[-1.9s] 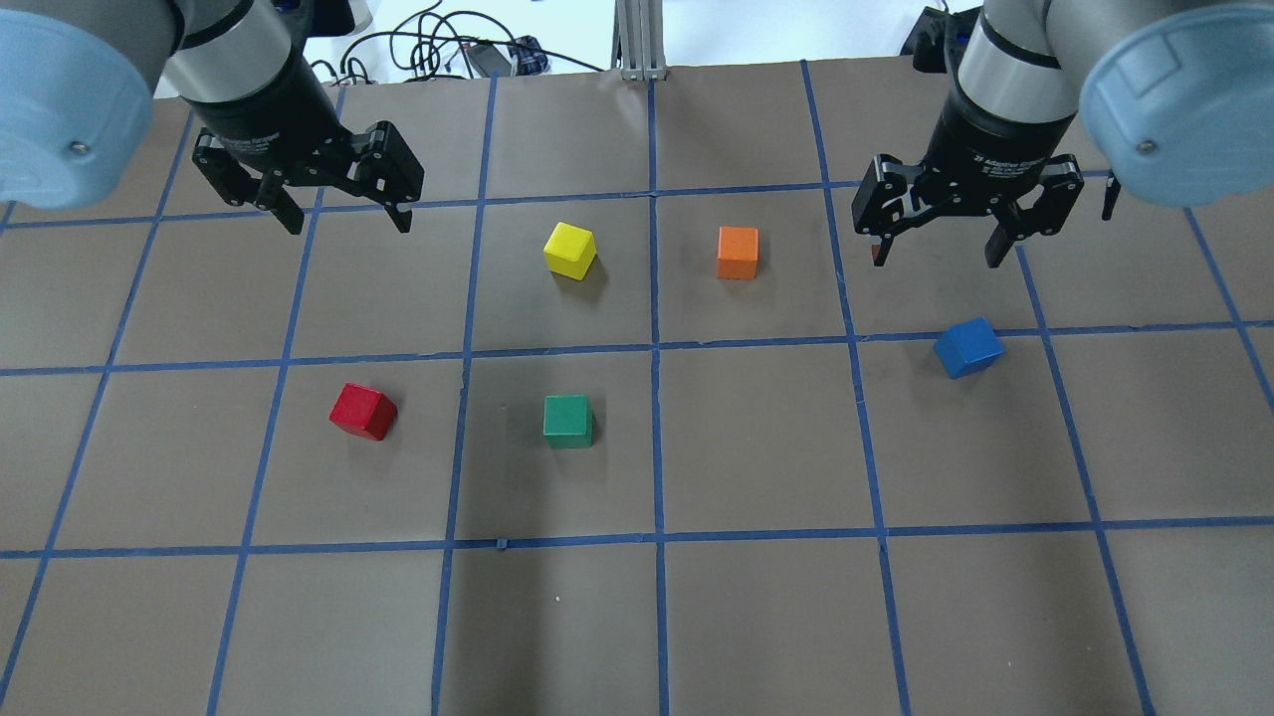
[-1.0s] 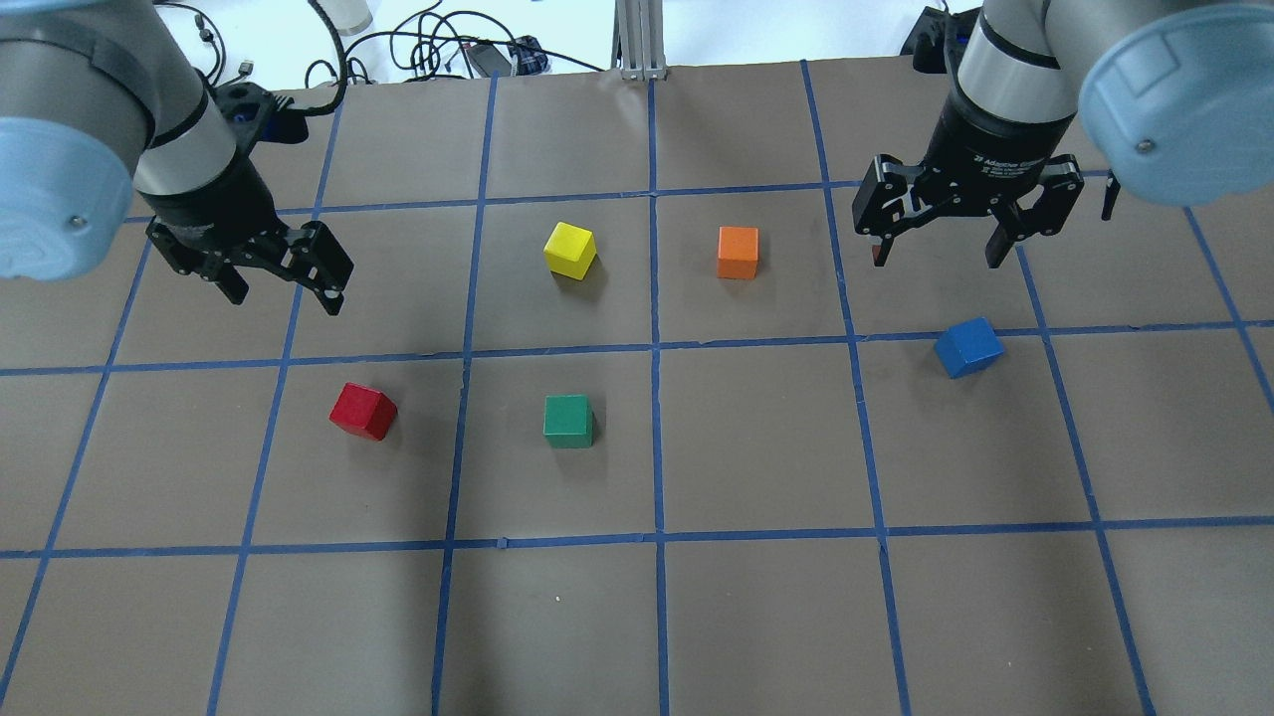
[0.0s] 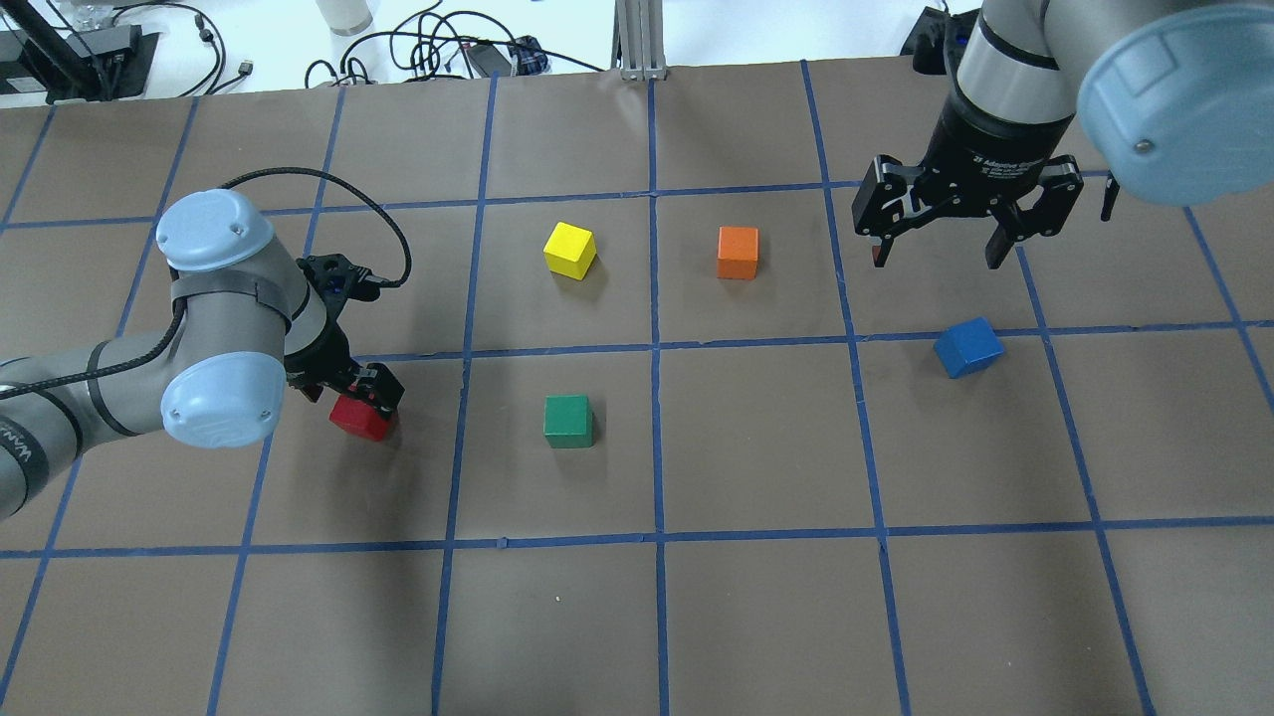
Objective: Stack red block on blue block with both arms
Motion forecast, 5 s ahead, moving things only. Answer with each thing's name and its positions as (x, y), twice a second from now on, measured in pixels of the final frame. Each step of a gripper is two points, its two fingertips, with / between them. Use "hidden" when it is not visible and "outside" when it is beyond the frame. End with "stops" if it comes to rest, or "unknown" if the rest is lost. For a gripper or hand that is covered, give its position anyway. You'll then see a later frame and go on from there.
red block: (362, 412) (398, 375) (434, 337) (500, 309) (627, 310) (648, 325) stops
robot's left gripper: (319, 397)/(385, 413) (332, 403)/(391, 418) (366, 373)/(405, 379) (484, 296)/(526, 295) (609, 310)/(651, 311) (629, 326)/(669, 328) (598, 294)/(666, 296) (458, 241)/(536, 250) (343, 255)/(434, 267) (311, 263)/(410, 269) (304, 265)/(403, 270)
robot's right gripper: (881, 260)/(985, 262) (881, 260)/(985, 262) (881, 261)/(985, 263) (880, 271)/(983, 273) (883, 271)/(986, 274) (884, 270)/(987, 273) (886, 269)/(989, 272) (882, 267)/(985, 272) (811, 254)/(906, 258) (712, 255)/(796, 256) (652, 279)/(728, 283)

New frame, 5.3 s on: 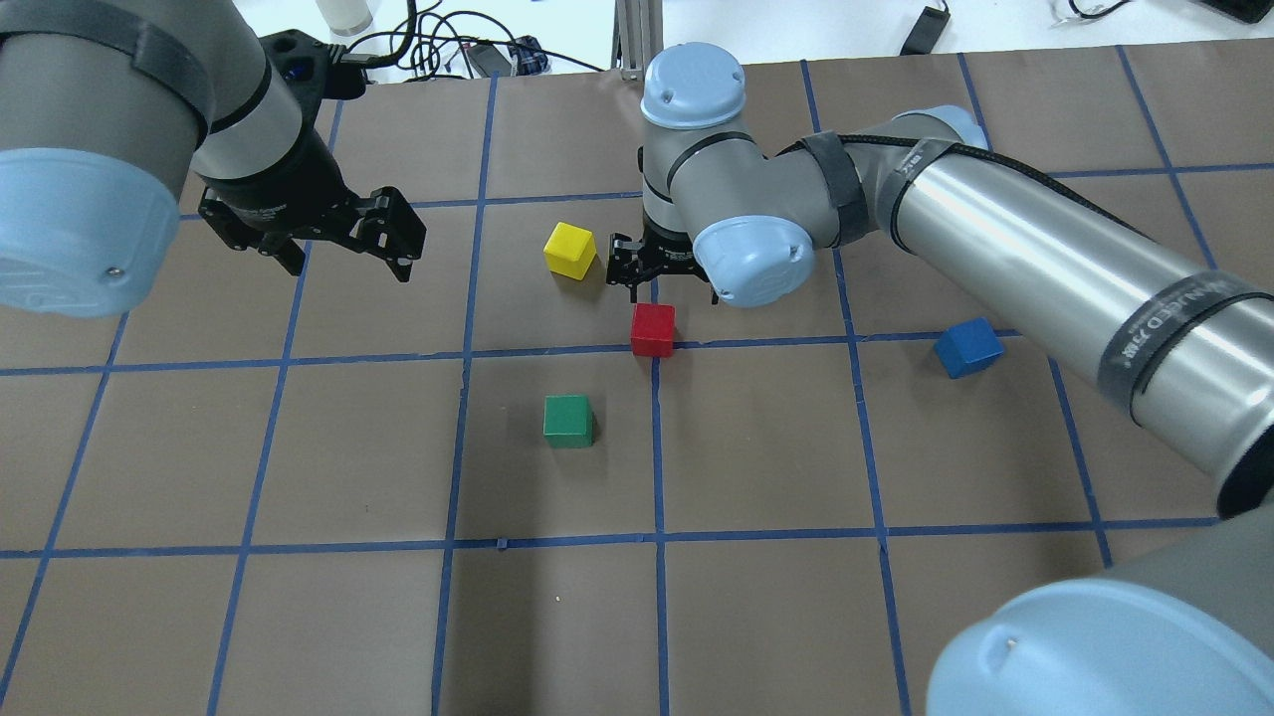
red block: (653, 330) (653, 330) (659, 327) (732, 298) (804, 268) (886, 258) (964, 283) (986, 306) (987, 323) stops
robot's right gripper: (639, 297)/(712, 299) (616, 320)/(686, 320) (617, 333)/(680, 334) (640, 318)/(681, 318) (749, 262)/(796, 264) (868, 262)/(916, 260) (947, 290)/(991, 282) (968, 313)/(1010, 302) (967, 331)/(1009, 321) stops

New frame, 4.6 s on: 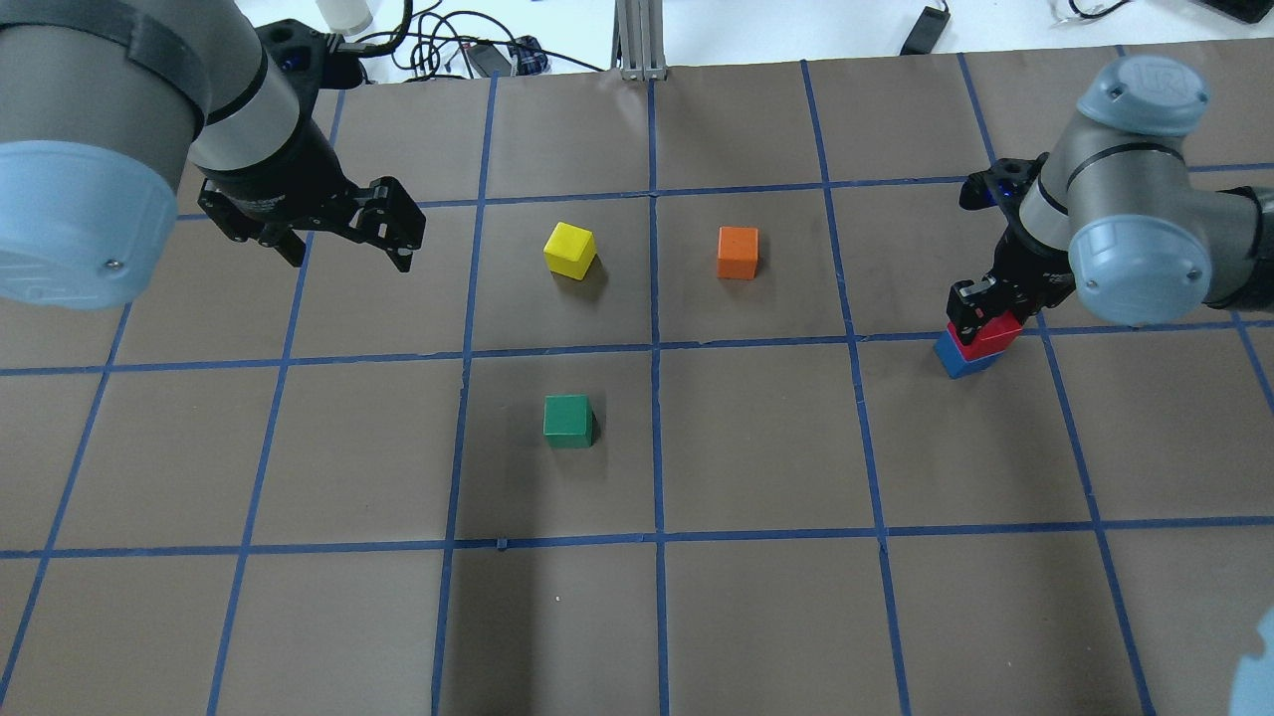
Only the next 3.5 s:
robot's right gripper: (965, 338)/(1006, 328) (966, 338)/(1007, 328) (967, 342)/(1009, 332) (961, 340)/(1024, 325) (976, 317)/(1059, 307) (950, 271)/(1052, 268) (910, 245)/(1018, 248) (879, 254)/(988, 261)

